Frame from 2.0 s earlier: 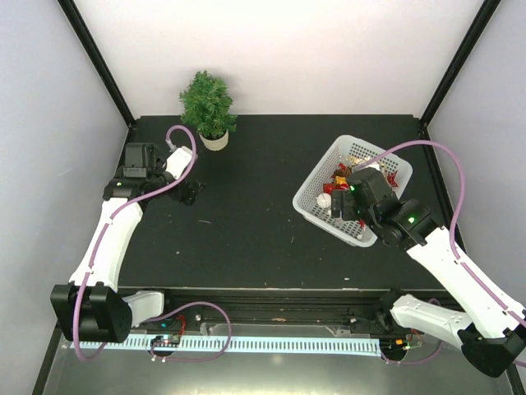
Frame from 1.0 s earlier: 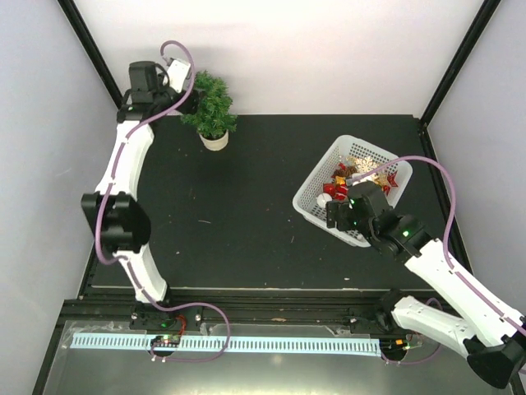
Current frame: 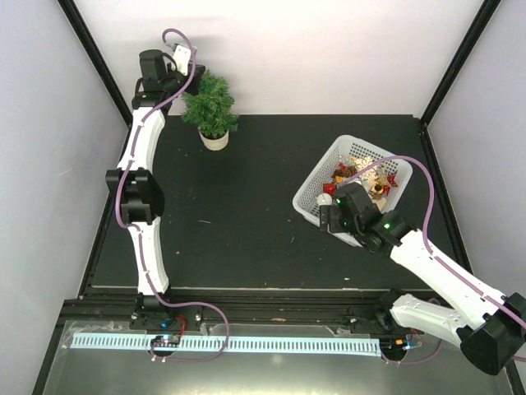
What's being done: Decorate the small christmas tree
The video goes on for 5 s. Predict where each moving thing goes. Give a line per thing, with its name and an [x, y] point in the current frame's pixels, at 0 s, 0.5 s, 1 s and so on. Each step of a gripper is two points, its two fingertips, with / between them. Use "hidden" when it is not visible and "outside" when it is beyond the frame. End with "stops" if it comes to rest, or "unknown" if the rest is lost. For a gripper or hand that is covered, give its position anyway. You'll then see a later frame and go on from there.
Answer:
small potted christmas tree: [210, 109] [211, 110] [228, 144] [242, 184] [246, 202] stops
white basket of ornaments: [353, 190] [353, 190] [353, 190] [353, 190] [353, 190] [353, 190] [353, 190] [353, 190] [356, 191] [367, 193] [366, 203]
left gripper: [207, 72]/[205, 67] [209, 73]/[207, 69] [228, 104]/[227, 99] [240, 145]/[239, 140] [243, 170]/[242, 166] [242, 177]/[240, 173] [240, 176]/[238, 172] stops
right gripper: [321, 230]/[321, 207] [321, 230]/[321, 207] [327, 234]/[327, 213] [330, 236]/[330, 216] [330, 235]/[330, 214] [325, 217]/[328, 196] [300, 196]/[302, 174] [284, 189]/[285, 169] [294, 204]/[294, 190] [312, 230]/[312, 209] [317, 236]/[319, 214]

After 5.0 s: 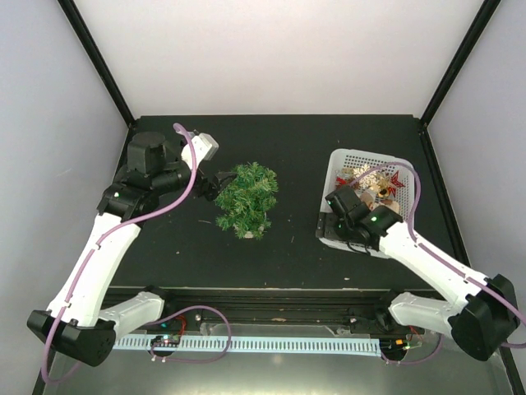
string lights with white bulbs and battery box: hidden [367, 228] [367, 228] [366, 228] [365, 228] [363, 227] [365, 221] [364, 197] [364, 181] [363, 169] [361, 165]
left gripper: [237, 176]/[234, 171] [235, 174]/[233, 169] [235, 172]/[233, 167] [235, 172]/[233, 167] [235, 171]/[232, 166] [234, 170]/[232, 165] [237, 163]/[238, 157] [286, 194]/[282, 162] [309, 185]/[301, 155] [324, 189]/[317, 163] [340, 198]/[335, 176]
right gripper: [317, 236]/[320, 214] [329, 222]/[334, 200] [332, 222]/[336, 205] [332, 221]/[336, 206] [333, 221]/[336, 208] [334, 221]/[336, 212] [351, 197]/[353, 193] [373, 145]/[375, 142] [380, 117]/[382, 114] [388, 90]/[391, 87] [392, 84]/[395, 80]

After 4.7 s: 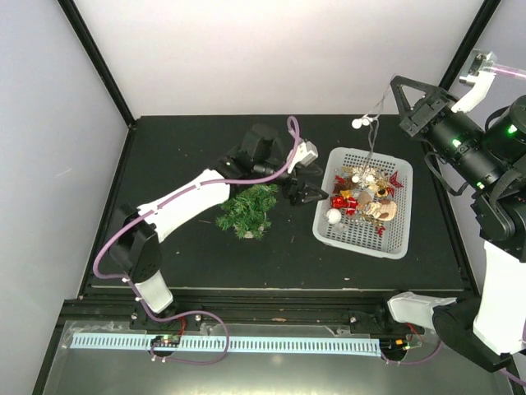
string lights with white bulbs and battery box: [362, 165] [361, 166] [360, 168] [361, 169] [355, 168] [344, 176] [305, 223] [284, 227] [291, 203] [303, 191] [311, 188]
left gripper: [329, 196]/[324, 171] [349, 200]/[345, 180] [364, 203]/[362, 188] [355, 195]/[353, 191] [331, 171]/[329, 167] [311, 172]/[310, 168] [308, 193]/[308, 189] [307, 180]/[306, 177] [311, 148]/[311, 143] [325, 130]/[324, 125] [340, 122]/[339, 116]
right gripper: [391, 81]/[394, 77] [393, 86]/[396, 82] [395, 92]/[398, 88] [407, 101]/[410, 97] [448, 123]/[454, 118] [434, 140]/[437, 136] [404, 147]/[407, 142] [379, 192]/[373, 166] [349, 222]/[355, 205] [337, 220]/[351, 209] [336, 212]/[349, 202]

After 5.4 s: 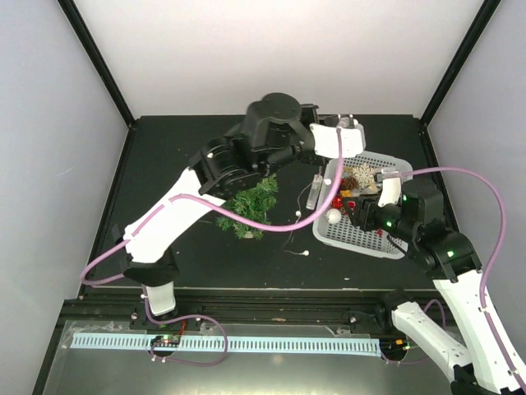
string lights with white bulbs and battery box: [311, 194] [312, 186] [306, 200] [300, 202] [299, 198] [298, 193] [299, 190] [301, 188] [300, 182] [297, 177] [299, 170]
left gripper: [353, 127]/[352, 123] [345, 133]/[344, 129] [348, 149]/[347, 145] [339, 154]/[338, 150] [334, 144]/[332, 139] [328, 131]/[327, 127] [326, 124]/[324, 119] [327, 120]/[325, 116] [326, 118]/[324, 114] [323, 115]/[321, 110] [316, 108]/[314, 104]
right gripper: [345, 209]/[344, 198] [353, 218]/[355, 204] [335, 228]/[335, 213] [318, 250]/[315, 232] [311, 248]/[309, 230] [305, 244]/[305, 226] [299, 237]/[299, 219] [293, 226]/[291, 209] [289, 218]/[287, 200] [289, 205]/[288, 189] [299, 190]/[298, 180]

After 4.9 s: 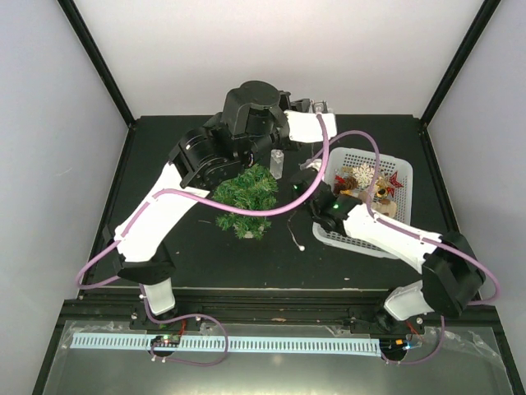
string lights with white bulbs and battery box: [294, 174] [311, 158] [290, 141] [263, 168] [258, 199] [266, 202] [272, 195] [277, 187] [277, 179] [278, 173] [282, 174]
left gripper: [318, 111]/[316, 107] [311, 100]/[309, 96] [267, 93]/[265, 89] [214, 134]/[212, 130] [218, 172]/[216, 168] [234, 184]/[233, 179] [246, 173]/[245, 169] [250, 161]/[249, 157] [252, 151]/[250, 147] [254, 143]/[252, 139] [258, 150]/[255, 147]
right gripper: [293, 191]/[292, 180] [315, 186]/[316, 181] [331, 175]/[333, 171] [327, 175]/[329, 171] [324, 175]/[326, 171] [327, 173]/[329, 169] [329, 171]/[331, 167] [332, 166]/[333, 162] [331, 162]/[333, 158] [327, 163]/[328, 159] [328, 170]/[330, 166]

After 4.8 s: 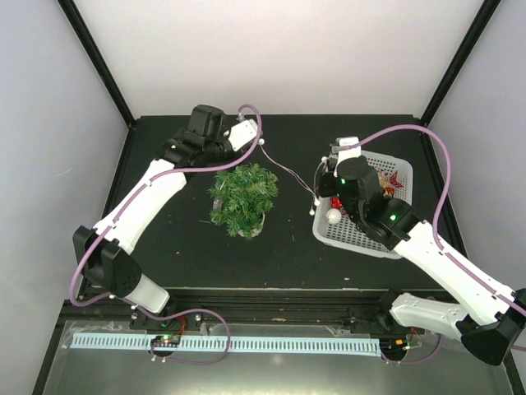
string lights with white bulbs and battery box: [281, 173] [284, 176] [285, 181] [285, 184] [286, 189] [285, 188] [285, 185] [286, 184] [286, 187] [285, 196] [277, 202]
left gripper: [258, 146]/[256, 142] [257, 156]/[254, 153] [258, 160]/[254, 158] [260, 159]/[257, 157] [263, 164]/[252, 165] [260, 164]/[246, 167] [254, 167]/[238, 167] [252, 144]/[239, 146] [248, 130]/[238, 131] [243, 158]/[235, 156] [245, 246]/[237, 245]
right gripper: [327, 164]/[329, 160] [329, 179]/[331, 175] [330, 192]/[332, 187] [330, 200]/[331, 196] [330, 202]/[331, 197] [329, 200]/[331, 196] [332, 185]/[333, 181] [334, 185]/[335, 181] [331, 195]/[332, 191] [318, 211]/[320, 207] [293, 241]/[294, 236]

